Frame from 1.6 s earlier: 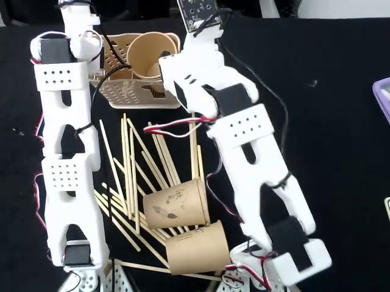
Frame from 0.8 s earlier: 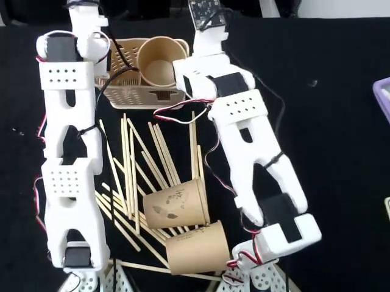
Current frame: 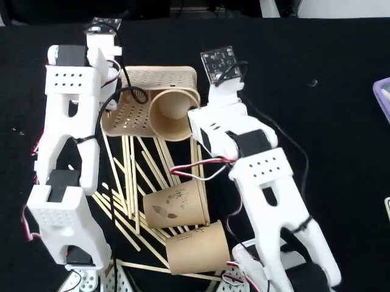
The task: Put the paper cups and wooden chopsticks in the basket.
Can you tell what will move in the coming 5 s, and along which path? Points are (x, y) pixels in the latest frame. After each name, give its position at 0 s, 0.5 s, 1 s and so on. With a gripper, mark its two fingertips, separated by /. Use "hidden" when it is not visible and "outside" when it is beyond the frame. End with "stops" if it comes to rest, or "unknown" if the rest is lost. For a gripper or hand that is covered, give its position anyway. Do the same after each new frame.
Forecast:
beige plastic basket: (150, 100) (150, 113) (149, 121) (146, 110) (153, 102) (160, 97) (157, 99) (155, 103) (155, 94) (155, 91) (156, 89)
stack of brown paper cups: (174, 113) (176, 128) (179, 138) (178, 129) (173, 122) (180, 118) (177, 120) (175, 122) (173, 113) (175, 108) (177, 103)
left gripper: (105, 103)/(110, 103) (104, 118)/(109, 118) (102, 127)/(107, 127) (99, 118)/(104, 118) (110, 112)/(115, 112) (117, 111)/(122, 111) (114, 110)/(119, 110) (112, 109)/(117, 109) (112, 102)/(117, 102) (112, 99)/(117, 99) (113, 97)/(118, 97)
right gripper: (194, 111)/(202, 108) (196, 124)/(204, 121) (199, 132)/(207, 129) (198, 124)/(206, 121) (186, 113)/(195, 110) (179, 111)/(190, 108) (189, 111)/(199, 108) (190, 113)/(199, 110) (185, 104)/(195, 101) (186, 107)/(196, 104) (187, 110)/(197, 106)

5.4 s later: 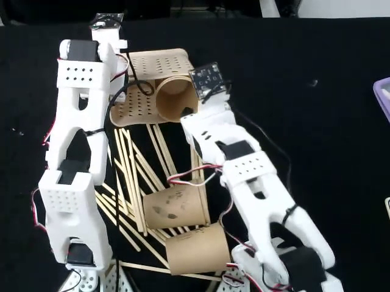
beige plastic basket: (156, 87) (161, 93) (164, 100) (163, 105) (154, 98) (146, 91) (145, 86) (147, 86) (147, 85) (145, 81) (143, 79)
stack of brown paper cups: (179, 99) (184, 101) (189, 104) (189, 103) (183, 88) (177, 73) (174, 66) (176, 69) (172, 67) (165, 62) (163, 59)
brown paper cup: (177, 205) (177, 205) (177, 205) (176, 205) (175, 203) (174, 202) (174, 202) (174, 204) (172, 199) (169, 189) (171, 191)
left gripper: (114, 95)/(119, 95) (118, 99)/(123, 99) (122, 103)/(127, 102) (123, 101)/(129, 100) (116, 88)/(121, 87) (109, 75)/(114, 74) (110, 66)/(115, 66) (113, 63)/(118, 63) (110, 65)/(115, 64) (107, 65)/(113, 64) (99, 62)/(112, 58)
right gripper: (188, 112)/(198, 108) (198, 110)/(208, 107) (206, 110)/(216, 107) (207, 108)/(217, 105) (202, 89)/(212, 87) (197, 71)/(206, 69) (194, 65)/(203, 63) (195, 69)/(204, 67) (192, 65)/(201, 63) (185, 62)/(196, 58) (195, 83)/(212, 77)

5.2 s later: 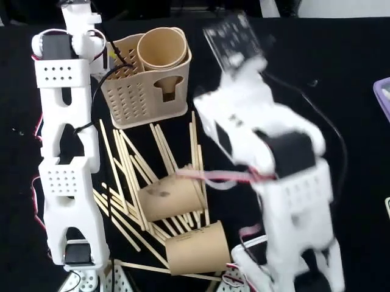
brown paper cup: (172, 195) (174, 201) (170, 199) (162, 199) (152, 201) (172, 190) (206, 175) (206, 174) (221, 113) (212, 70) (188, 40)
left gripper: (93, 60)/(112, 55) (85, 58)/(105, 55) (70, 99)/(87, 93) (65, 118)/(80, 112) (66, 122)/(81, 117) (67, 124)/(82, 119) (72, 131)/(85, 126) (76, 137)/(88, 133) (76, 144)/(87, 140) stops
right gripper: (204, 97)/(223, 90) (208, 155)/(227, 146) (192, 191)/(208, 176) (182, 205)/(194, 190) (175, 204)/(183, 193) (182, 202)/(188, 196) (202, 190)/(208, 184) (201, 187)/(207, 181) (209, 139)/(215, 132) (196, 94)/(202, 87) (170, 51)/(176, 46)

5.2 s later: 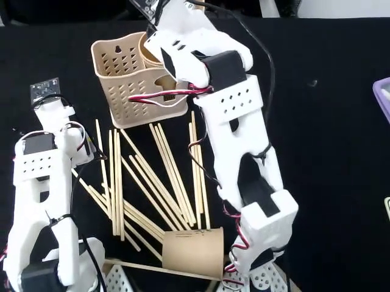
brown paper cup: (178, 27) (179, 26) (167, 29) (163, 44) (162, 48) stops
brown paper cup: (194, 253) (194, 253) (194, 253) (194, 253) (194, 253) (194, 253) (194, 256) (193, 258) (193, 257) (193, 257) (180, 260)
left gripper: (76, 146)/(87, 142) (76, 146)/(87, 142) (76, 146)/(87, 142) (76, 146)/(87, 142) (76, 146)/(87, 142) (83, 148)/(95, 146) (131, 168)/(143, 172) (180, 203)/(191, 212) (207, 235)/(221, 244) (214, 237)/(234, 240) (203, 247)/(213, 248)
right gripper: (160, 34)/(166, 29) (160, 30)/(166, 26) (144, 43)/(150, 36) (142, 47)/(152, 38) (165, 62)/(175, 46) (207, 122)/(217, 106) (263, 176)/(273, 163) (309, 196)/(321, 190) (345, 202)/(358, 202) (363, 182)/(376, 187) (367, 178)/(379, 184)

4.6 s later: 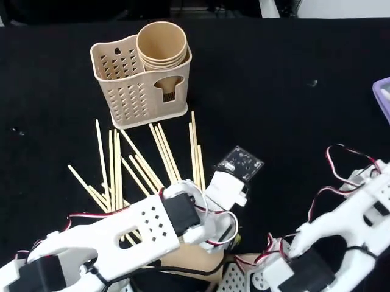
brown paper cup: (193, 257) (177, 260) (163, 255) (163, 175) (171, 47) (164, 21) (162, 25) (163, 33) (162, 39) (161, 44) (161, 44)
left gripper: (216, 237)/(236, 240) (199, 249)/(207, 251) (184, 240)/(190, 243) (173, 156)/(181, 158) (138, 24)/(145, 26) (134, 4)/(140, 5) (133, 11)/(141, 12) (116, 45)/(125, 47) (85, 94)/(96, 98) (62, 136)/(73, 141) (66, 144)/(76, 149)
right gripper: (367, 178)/(379, 184) (367, 178)/(379, 184) (361, 174)/(373, 180) (332, 152)/(346, 157) (268, 155)/(284, 155) (266, 156)/(282, 156) (266, 157)/(282, 157) (253, 160)/(269, 159) (231, 166)/(248, 162) (210, 169)/(229, 163) (197, 167)/(215, 161)

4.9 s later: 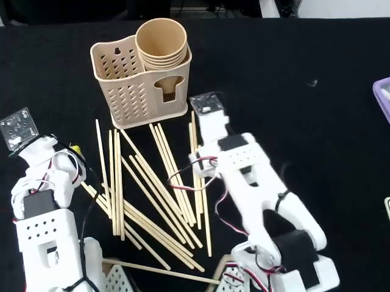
wooden chopstick: (197, 162) (197, 162) (211, 160) (225, 157) (232, 157) (235, 157) (246, 132) (256, 106) (237, 113) (232, 145) (238, 143)
wooden chopstick: (195, 176) (195, 176) (210, 164) (224, 152) (231, 153) (232, 162) (246, 140) (261, 119) (230, 148) (228, 145) (229, 143)
wooden chopstick: (205, 201) (205, 201) (225, 193) (244, 185) (245, 179) (234, 176) stops
right gripper: (199, 165)/(217, 159) (191, 174)/(208, 169) (207, 167)/(220, 163) (222, 161)/(231, 158) (229, 159)/(236, 156) (230, 161)/(237, 158) (243, 140)/(250, 137) (257, 119)/(264, 116) (241, 130)/(247, 126) (233, 153)/(240, 148) (232, 151)/(243, 143)

